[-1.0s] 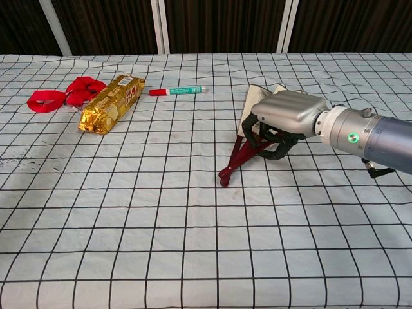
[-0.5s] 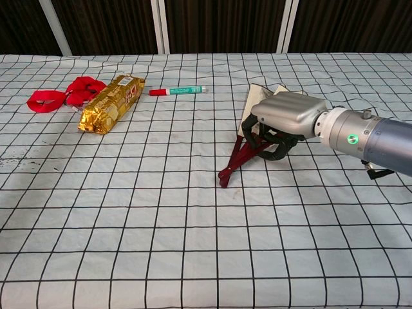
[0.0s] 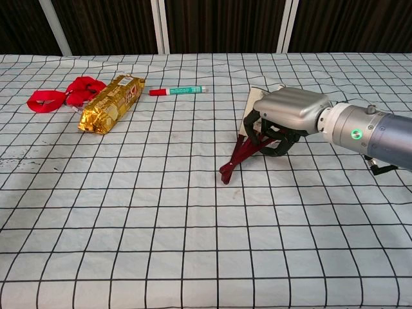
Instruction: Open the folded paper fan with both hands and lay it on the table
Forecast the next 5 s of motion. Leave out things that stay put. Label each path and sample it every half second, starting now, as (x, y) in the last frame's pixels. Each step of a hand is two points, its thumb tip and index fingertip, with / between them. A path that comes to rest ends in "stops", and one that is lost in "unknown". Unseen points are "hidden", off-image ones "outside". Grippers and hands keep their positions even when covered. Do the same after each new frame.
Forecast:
paper folding fan with dark red ribs: (262, 122) (251, 107) (226, 78) (200, 54) (207, 48) (206, 33) (201, 25) (193, 22) (185, 20) (190, 20) (236, 26)
left robot hand: outside outside outside (50, 50)/(56, 4) (99, 52)/(108, 11) (128, 70)/(134, 32) (149, 71)/(151, 37) (162, 65)/(160, 36) (164, 52)/(158, 34) (148, 37)/(140, 28) (127, 31)/(121, 20)
right robot hand: (260, 149)/(257, 144) (247, 119)/(243, 113) (227, 66)/(222, 59) (214, 28)/(209, 19) outside outside outside outside outside outside outside

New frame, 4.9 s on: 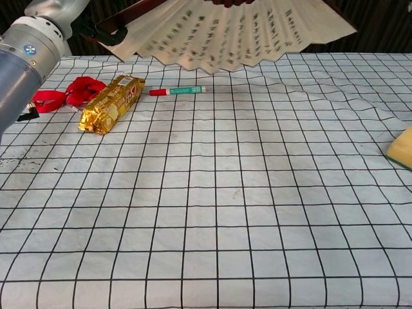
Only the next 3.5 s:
paper folding fan with dark red ribs: (229, 23) (265, 40) (281, 48) (288, 68) (297, 101) (302, 124) (306, 142) (308, 153)
left robot hand: (126, 30)/(120, 19) (130, 34)/(125, 22) (133, 49)/(129, 38) (126, 76)/(122, 67) (120, 100)/(117, 95) (115, 110)/(113, 104) (87, 115)/(91, 82) (66, 118)/(75, 65)
right robot hand: outside outside (345, 11)/(341, 6) (358, 45)/(356, 37) (364, 87)/(363, 80) (375, 126)/(372, 119) (394, 152)/(369, 129) (407, 166)/(364, 130)

